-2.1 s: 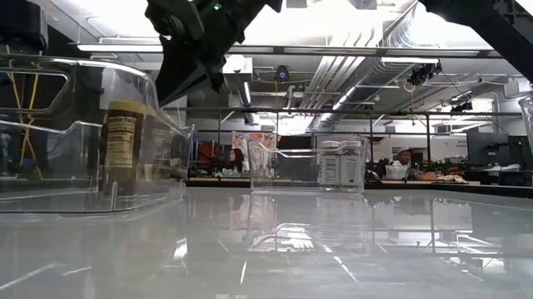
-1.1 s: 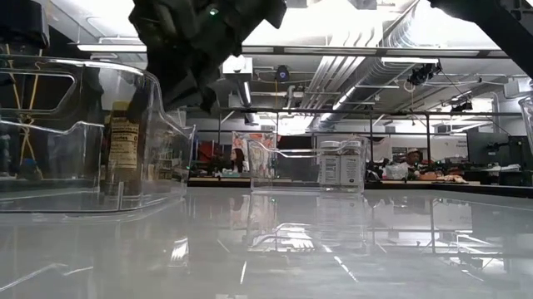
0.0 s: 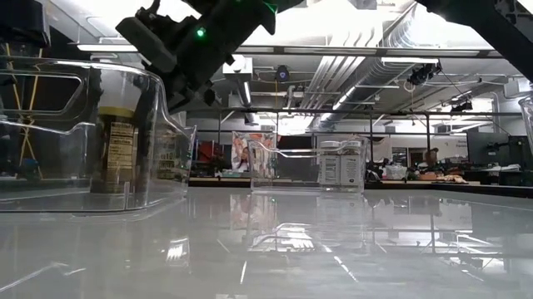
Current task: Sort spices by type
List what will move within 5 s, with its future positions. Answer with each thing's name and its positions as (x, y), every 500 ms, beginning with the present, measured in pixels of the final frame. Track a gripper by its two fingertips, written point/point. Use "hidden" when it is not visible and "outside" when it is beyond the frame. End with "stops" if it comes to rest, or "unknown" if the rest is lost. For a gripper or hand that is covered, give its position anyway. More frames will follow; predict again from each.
clear plastic bin: (96, 138) (96, 138) (96, 138) (96, 138) (103, 139) (108, 140) stops
spice jar with yellow lid: (116, 149) (116, 149) (116, 149) (116, 149) (133, 151) (144, 151) stops
spice jar with yellow lid: (157, 151) (157, 151) (157, 151) (157, 151) (174, 153) (185, 154) stops
robot's left gripper: outside (32, 48)/(32, 48) (55, 58)/(55, 58) (45, 131)/(45, 131) (102, 135)/(102, 135) (163, 51)/(163, 51) outside (129, 20)/(129, 20) stops
robot's right gripper: (135, 125)/(135, 125) (179, 83)/(179, 83) (269, 88)/(269, 88) (358, 94)/(358, 94) (366, 78)/(366, 78) (360, 74)/(360, 74) (355, 71)/(355, 71) (390, 50)/(390, 50) (352, 81)/(352, 81) (375, 98)/(375, 98) (379, 115)/(379, 115)

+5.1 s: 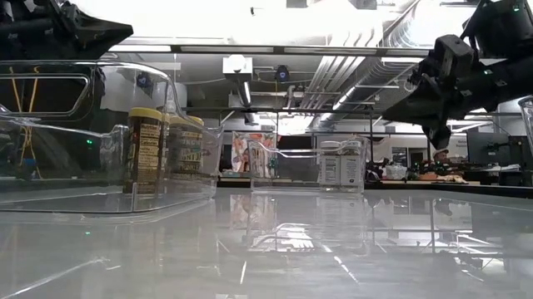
robot's left gripper: (130, 21)/(130, 21) (130, 24)/(130, 24) (133, 58)/(133, 58) (135, 61)/(135, 61) (135, 61)/(135, 61) (135, 61)/(135, 61) (121, 51)/(121, 51) stops
robot's right gripper: (380, 117)/(380, 117) (400, 105)/(400, 105) (412, 75)/(412, 75) (413, 77)/(413, 77) stops

